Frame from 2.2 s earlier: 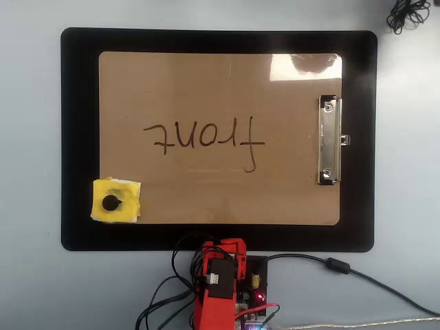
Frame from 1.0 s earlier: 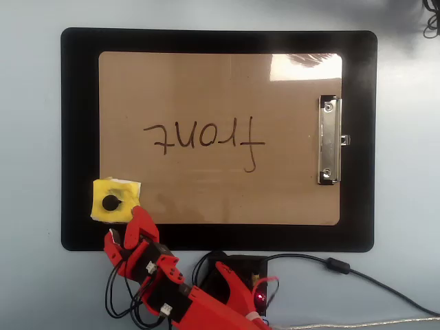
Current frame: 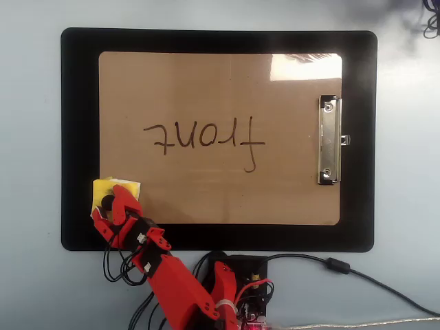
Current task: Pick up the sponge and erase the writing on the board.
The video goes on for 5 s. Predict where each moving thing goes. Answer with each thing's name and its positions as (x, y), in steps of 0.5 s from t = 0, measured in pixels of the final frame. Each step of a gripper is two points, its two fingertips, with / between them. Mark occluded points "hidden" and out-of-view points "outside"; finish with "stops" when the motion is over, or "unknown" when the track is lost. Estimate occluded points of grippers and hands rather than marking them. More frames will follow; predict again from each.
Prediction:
yellow sponge with black knob: (115, 200) (131, 194) (182, 190) (246, 190) (257, 168) (265, 133) (261, 133) (245, 186) (236, 168) (226, 164) (227, 148)
red robot gripper: (96, 208)/(115, 186) (114, 199)/(134, 181) (167, 188)/(188, 180) (233, 181)/(257, 184) (246, 160)/(268, 164) (255, 124)/(278, 129) (253, 122)/(274, 129) (238, 177)/(257, 181) (228, 158)/(248, 162) (218, 154)/(238, 157) (218, 139)/(238, 141)

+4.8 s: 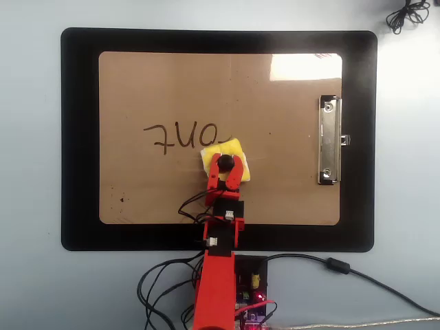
yellow sponge with black knob: (225, 163) (230, 126) (222, 123) (215, 143) (208, 164) (203, 150) (198, 162) (185, 153) (175, 127) (179, 137) (183, 147)
red robot gripper: (217, 154)/(236, 156) (220, 117)/(241, 119) (212, 114)/(233, 115) (204, 135)/(225, 135) (198, 156)/(219, 156) (192, 144)/(212, 142) (186, 155)/(206, 153) (172, 146)/(193, 142) (161, 121)/(182, 116) (166, 131)/(187, 126) (170, 141)/(191, 137)

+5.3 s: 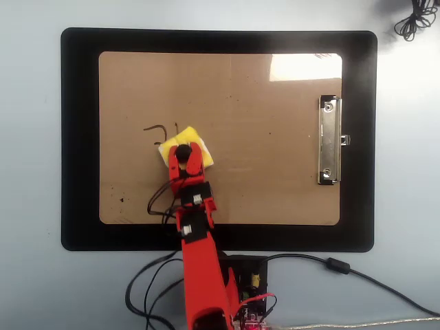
yellow sponge with black knob: (186, 153) (159, 127) (157, 156) (157, 144) (175, 162) (182, 114) (160, 122) (144, 147) (158, 173) (138, 186) (115, 192)
red robot gripper: (173, 146)/(194, 143) (145, 120)/(166, 114) (142, 151)/(162, 144) (142, 137)/(162, 131) (162, 154)/(182, 149) (170, 106)/(190, 102) (146, 115)/(165, 109) (129, 143)/(148, 134) (144, 168)/(162, 159) (122, 183)/(140, 172) (98, 196)/(118, 180)

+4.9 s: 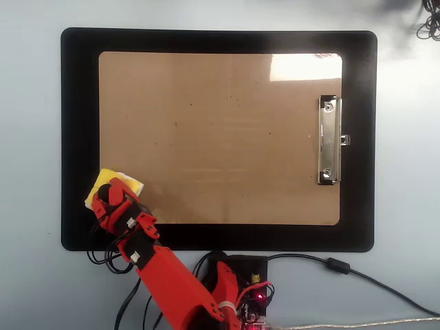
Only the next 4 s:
yellow sponge with black knob: (114, 195) (116, 183) stops
red robot gripper: (96, 193)/(113, 179) (107, 207)/(134, 186) (147, 222)/(168, 209) (187, 237)/(202, 231) (219, 249)/(229, 249) stops

